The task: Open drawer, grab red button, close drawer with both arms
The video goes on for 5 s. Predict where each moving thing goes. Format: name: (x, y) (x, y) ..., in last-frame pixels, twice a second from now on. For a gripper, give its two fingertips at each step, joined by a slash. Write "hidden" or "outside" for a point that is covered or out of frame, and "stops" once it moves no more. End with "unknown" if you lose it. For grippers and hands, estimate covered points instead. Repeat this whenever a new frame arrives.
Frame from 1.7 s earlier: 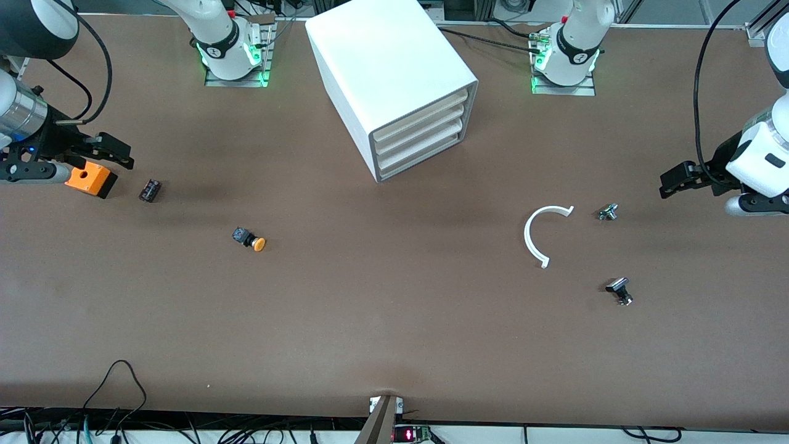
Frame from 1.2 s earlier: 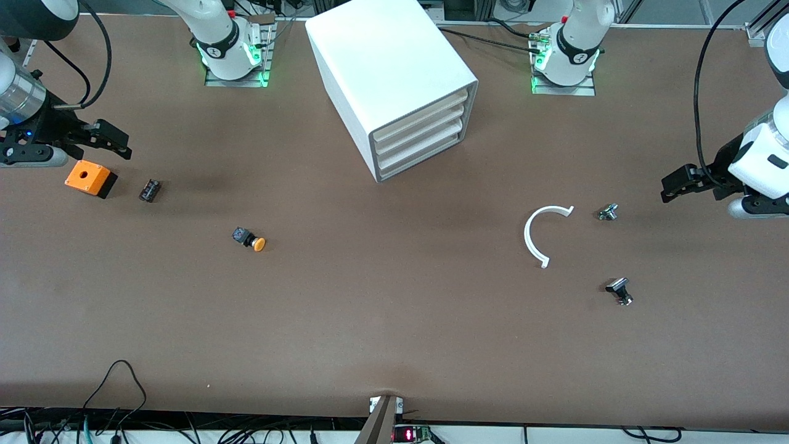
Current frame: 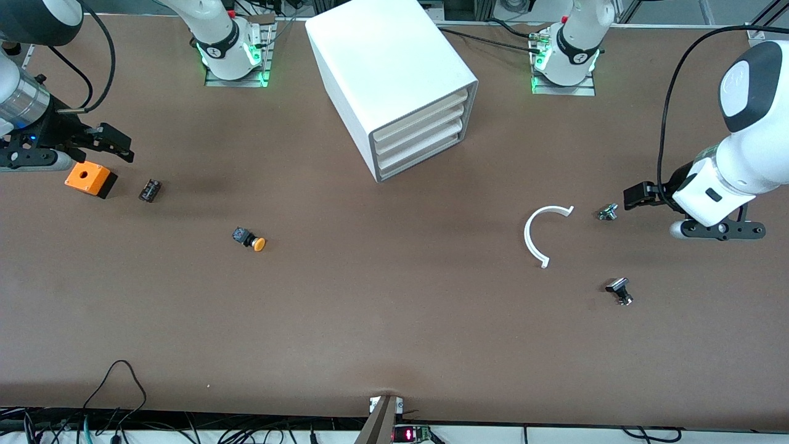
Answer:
white drawer: (406, 91) (406, 91) (406, 91) (406, 91) (406, 91) (406, 91) (406, 91) (406, 93) (428, 137) (437, 155) (439, 159)
robot's left gripper: (627, 205)/(672, 206) (626, 201)/(671, 202) (602, 184)/(639, 187) (525, 174)/(551, 184) (481, 149)/(495, 162) (448, 126)/(459, 139) (437, 117)/(446, 127) (437, 115)/(439, 118) (465, 164)/(466, 166) (474, 184)/(477, 189) (487, 196)/(502, 214)
robot's right gripper: (85, 159)/(129, 159) (72, 157)/(119, 157) (53, 152)/(102, 152) (54, 155)/(103, 155) (56, 156)/(105, 156) (58, 154)/(107, 154) (59, 153)/(107, 153) (80, 167)/(126, 167) (117, 186)/(162, 183) (130, 188)/(173, 180) (160, 192)/(199, 168)

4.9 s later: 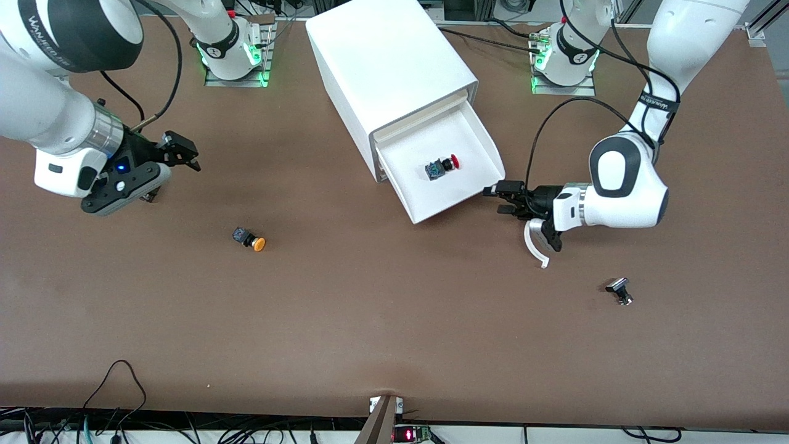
robot's left gripper: (482, 193)/(495, 208) (554, 207)/(581, 234) (659, 174)/(702, 198) (667, 160)/(716, 165) (664, 160)/(713, 163) (672, 179)/(721, 181) stops
robot's right gripper: (154, 191)/(194, 169) (214, 197)/(246, 162) (314, 188)/(331, 146) (405, 150)/(404, 110) (431, 174)/(420, 140) (443, 181)/(430, 150) (438, 186)/(423, 156) (438, 185)/(424, 156) (438, 182)/(426, 159) (445, 168)/(437, 153) (433, 176)/(428, 162)

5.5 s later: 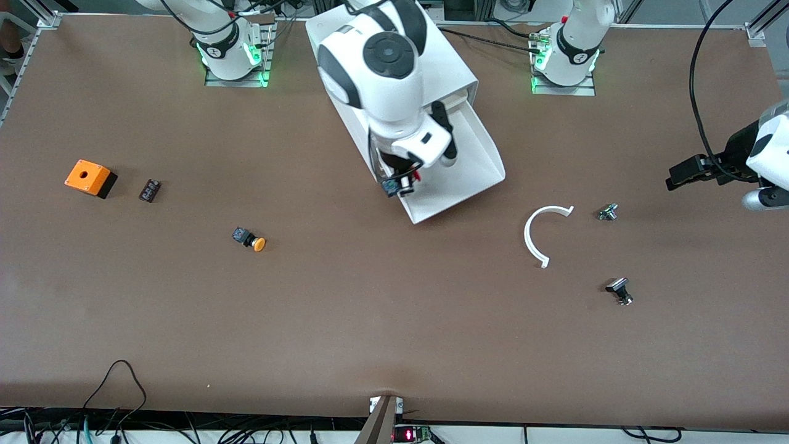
white drawer: (439, 159) (439, 159) (439, 159) (439, 159) (439, 159) (439, 159) (439, 159) (434, 150) (418, 118) (406, 91) (406, 91)
red push button: (399, 183) hidden hidden hidden hidden hidden (205, 272) (209, 261) (203, 241) (199, 234) (199, 234)
robot's left gripper: (670, 186)/(716, 181) (664, 189)/(709, 185) (647, 187)/(691, 188) (621, 192)/(662, 193) (549, 220)/(585, 210) (494, 228)/(525, 215) (473, 230)/(503, 216) (457, 208)/(487, 196) (431, 163)/(461, 154) (424, 143)/(455, 136) (456, 177)/(487, 168)
robot's right gripper: (403, 194)/(400, 178) (332, 244)/(338, 226) (293, 258)/(306, 244) (235, 285)/(248, 272) (202, 285)/(214, 272) (195, 282)/(206, 269) (200, 280)/(211, 267) (207, 269)/(217, 257) (201, 248)/(210, 236) (191, 243)/(203, 228) (181, 247)/(203, 222)

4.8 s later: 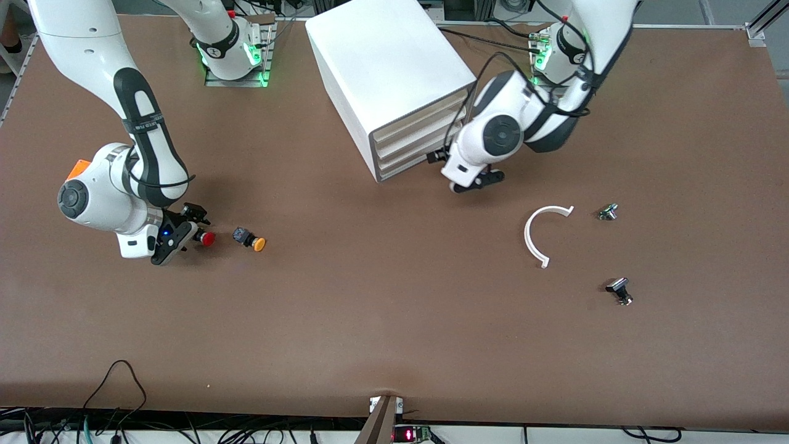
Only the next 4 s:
robot's left gripper: (436, 158)/(467, 149) (505, 199)/(538, 193) (598, 181)/(642, 182) (637, 160)/(686, 161) (647, 161)/(695, 161) (652, 171)/(702, 171) stops
robot's right gripper: (183, 247)/(205, 223) (176, 245)/(200, 220) (196, 240)/(225, 221) (190, 219)/(223, 204) (124, 204)/(166, 190) (107, 166)/(151, 162) (71, 166)/(120, 166) (55, 175)/(106, 178) (58, 172)/(110, 174)

